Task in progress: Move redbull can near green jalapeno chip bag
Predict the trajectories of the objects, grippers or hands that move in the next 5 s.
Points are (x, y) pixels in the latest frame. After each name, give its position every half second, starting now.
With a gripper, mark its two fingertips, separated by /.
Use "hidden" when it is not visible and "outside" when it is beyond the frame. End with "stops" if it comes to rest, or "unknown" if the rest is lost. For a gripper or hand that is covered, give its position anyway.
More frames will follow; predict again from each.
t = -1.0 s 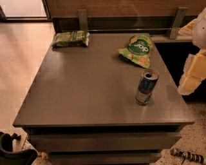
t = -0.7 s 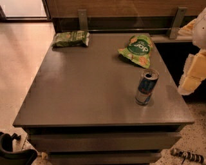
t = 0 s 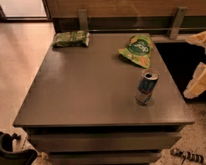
blue and silver Red Bull can: (147, 87) (147, 87) (147, 87) (147, 87) (147, 87) (147, 87) (147, 87) (147, 87) (145, 87) (145, 87) (141, 70)
robot gripper: (186, 95)/(186, 40) (187, 107)/(187, 56) (178, 104)/(179, 57) (168, 100)/(172, 54) (155, 96)/(166, 53) (148, 99)/(161, 56) (142, 106)/(157, 63) (137, 95)/(151, 71) (136, 89)/(146, 75) (135, 89)/(145, 76) (131, 71)/(141, 58)

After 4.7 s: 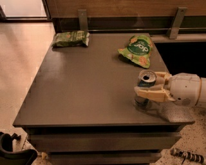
blue and silver Red Bull can: (145, 88) (139, 61) (134, 35) (119, 26) (110, 22) (107, 21) (100, 21) (99, 26) (96, 30) (93, 33) (92, 33)
robot gripper: (135, 89)/(145, 76) (130, 61)/(139, 50) (125, 33)/(134, 23) (110, 23)/(119, 15) (101, 19)/(110, 12) (98, 18)/(107, 12) (93, 18)/(100, 13) (91, 23)/(99, 18) (89, 28)/(96, 23) (86, 30)/(93, 25) (85, 30)/(92, 25)

